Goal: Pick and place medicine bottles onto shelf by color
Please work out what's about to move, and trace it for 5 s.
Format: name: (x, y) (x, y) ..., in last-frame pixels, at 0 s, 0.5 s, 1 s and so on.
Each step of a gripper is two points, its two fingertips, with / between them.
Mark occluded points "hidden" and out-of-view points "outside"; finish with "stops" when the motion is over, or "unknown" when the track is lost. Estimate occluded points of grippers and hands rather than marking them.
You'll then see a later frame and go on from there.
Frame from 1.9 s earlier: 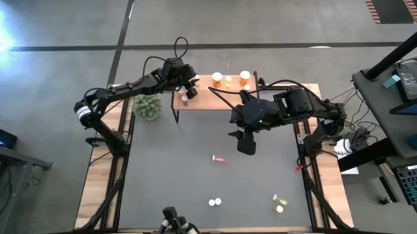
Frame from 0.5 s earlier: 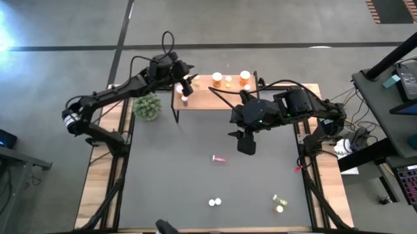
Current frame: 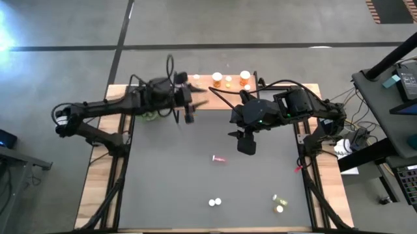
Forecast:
robot's left gripper: (206, 90)/(208, 99) (220, 135)/(222, 144) (207, 166)/(207, 174) (202, 186)/(200, 198) (198, 185)/(196, 197) (203, 187)/(202, 200) (212, 196)/(212, 210) (211, 197)/(212, 210) (212, 198)/(213, 211) (212, 200)/(213, 209) (212, 201)/(212, 206)

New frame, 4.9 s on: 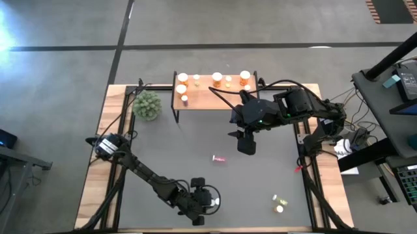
pink bottle with white cap: (212, 202) (211, 201) (210, 185) (211, 133) (207, 105) (204, 98) (202, 94) stops
robot's left gripper: (212, 201)/(212, 207) (211, 201)/(211, 205) (211, 185)/(212, 189) (213, 132)/(214, 136) (207, 102)/(210, 105) (204, 97)/(207, 99) (200, 90)/(203, 93) (200, 91)/(202, 93) (200, 91)/(202, 93) (200, 91)/(203, 93) (199, 87)/(204, 91)
robot's right gripper: (229, 133)/(230, 123) (229, 133)/(230, 123) (229, 133)/(230, 123) (217, 130)/(218, 120) (213, 130)/(215, 119) (228, 112)/(231, 102) (228, 112)/(231, 102) (220, 115)/(222, 105) (227, 113)/(228, 102) (236, 108)/(238, 98) (238, 108)/(240, 98)

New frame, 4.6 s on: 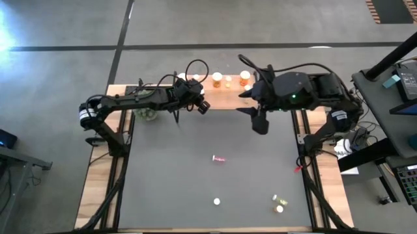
robot's left gripper: (200, 91)/(203, 94) (199, 86)/(205, 90) (206, 83)/(211, 88) (212, 110)/(214, 116) (197, 126)/(200, 131) (175, 134)/(179, 138) (172, 135)/(175, 141) (167, 136)/(170, 141) stops
robot's right gripper: (237, 108)/(239, 97) (238, 108)/(240, 98) (231, 111)/(233, 100) (231, 128)/(233, 120) (230, 138)/(233, 129) (230, 148)/(231, 139) (216, 161)/(218, 153) (214, 167)/(215, 159) (213, 162)/(214, 154) (214, 161)/(215, 154) (214, 161)/(215, 158)

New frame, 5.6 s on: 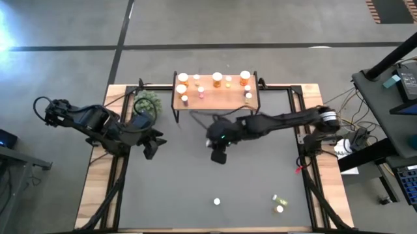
pink bottle with white cap: (212, 144) (222, 113) (228, 105) (218, 101) (212, 96) (219, 95) stops
robot's left gripper: (163, 135)/(166, 140) (163, 135)/(166, 140) (161, 132)/(165, 138) (162, 126)/(165, 133) (160, 125)/(164, 131) (159, 121)/(163, 127) stops
robot's right gripper: (208, 145)/(209, 142) (218, 108)/(220, 104) (227, 102)/(230, 99) (214, 98)/(217, 95) (211, 93)/(214, 90) (215, 92)/(219, 89) stops

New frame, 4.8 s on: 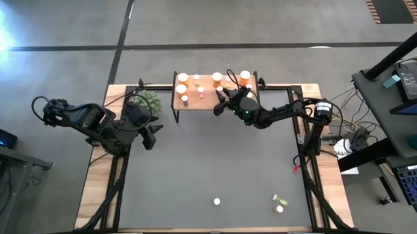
robot's left gripper: (159, 119)/(163, 125) (159, 119)/(163, 125) (159, 119)/(163, 125) (159, 119)/(163, 125) (159, 119)/(163, 125) (159, 120)/(164, 126) (160, 121)/(164, 127) (163, 122)/(167, 128) (183, 127)/(187, 133) (201, 141)/(204, 146) (200, 141)/(203, 146)
robot's right gripper: (217, 90)/(220, 87) (217, 91)/(220, 89) (217, 90)/(220, 88) (216, 93)/(221, 90) (216, 90)/(224, 85) (224, 91)/(229, 86) (232, 142)/(233, 136) (272, 184)/(277, 175) (298, 205)/(302, 195) (293, 220)/(289, 209) (284, 217)/(280, 207)

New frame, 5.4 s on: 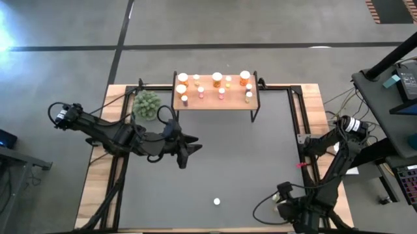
robot's left gripper: (198, 139)/(202, 145) (198, 139)/(202, 145) (198, 139)/(202, 145) (198, 141)/(200, 147) (185, 139)/(187, 146) (181, 135)/(182, 142) (179, 120)/(182, 126) (175, 114)/(178, 121) (169, 111)/(172, 118) stops
robot's right gripper: (281, 215)/(277, 205) (280, 214)/(277, 207) (279, 215)/(277, 210) (275, 206)/(274, 200) (240, 161)/(241, 156) (234, 111)/(237, 108) (236, 97)/(239, 94) (229, 95)/(231, 92) (228, 91)/(231, 89) (229, 89)/(232, 87) (232, 89)/(236, 86)

